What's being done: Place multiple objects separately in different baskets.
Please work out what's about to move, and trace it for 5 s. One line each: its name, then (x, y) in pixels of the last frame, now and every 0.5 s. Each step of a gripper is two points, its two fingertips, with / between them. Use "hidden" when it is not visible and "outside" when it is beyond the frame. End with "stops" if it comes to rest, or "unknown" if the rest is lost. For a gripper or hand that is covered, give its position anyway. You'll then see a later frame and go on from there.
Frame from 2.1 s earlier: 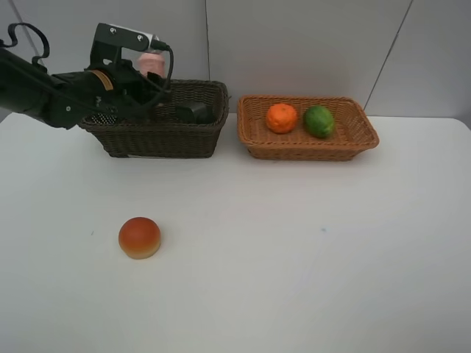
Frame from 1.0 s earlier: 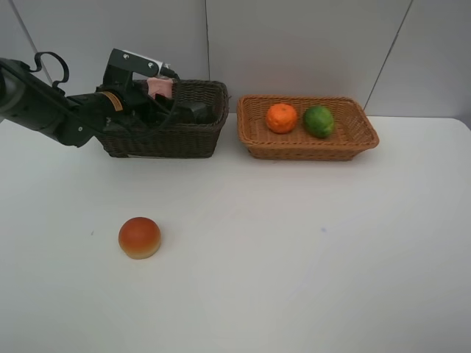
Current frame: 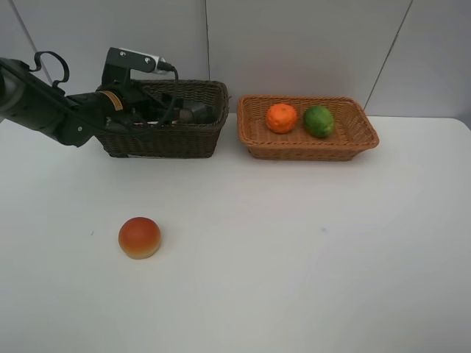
black robot gripper: (177, 109)/(152, 100) (178, 104)/(154, 95) (162, 134)/(144, 118) (146, 164)/(135, 141) (130, 194)/(125, 163) (131, 212)/(131, 183) (132, 229)/(137, 202) (132, 239)/(138, 214) (131, 244)/(138, 219) (133, 250)/(139, 223) (134, 255)/(140, 228)

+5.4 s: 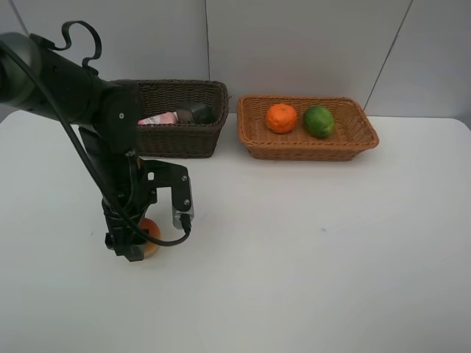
round golden-brown bun: (140, 238) (139, 238) (138, 238) (137, 238) (136, 238) (141, 229) (171, 188) (219, 129) (261, 81) (279, 87) (278, 91)
black robot gripper: (135, 259)/(141, 232) (133, 259)/(140, 232) (130, 259)/(138, 232) (129, 259)/(138, 233) (127, 260)/(137, 234) (132, 251)/(142, 226) (166, 209)/(173, 185) (223, 151)/(224, 127) (275, 102)/(271, 80) (296, 103)/(289, 83) (296, 105)/(289, 87)

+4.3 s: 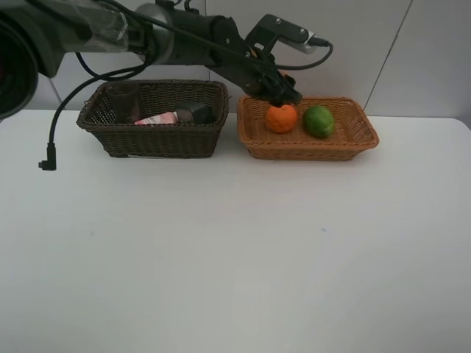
round golden-brown bun: (279, 85) (279, 89) (278, 93) (278, 94) (278, 95) (278, 98) (261, 127) stops
black robot gripper: (296, 101)/(289, 82) (296, 104)/(289, 85) (296, 107)/(289, 89) (296, 108)/(290, 90) (296, 109)/(290, 90) (294, 113)/(295, 93) (290, 119)/(296, 101) (291, 117)/(297, 97) (271, 32)/(278, 15) (198, 10)/(205, 0) outside

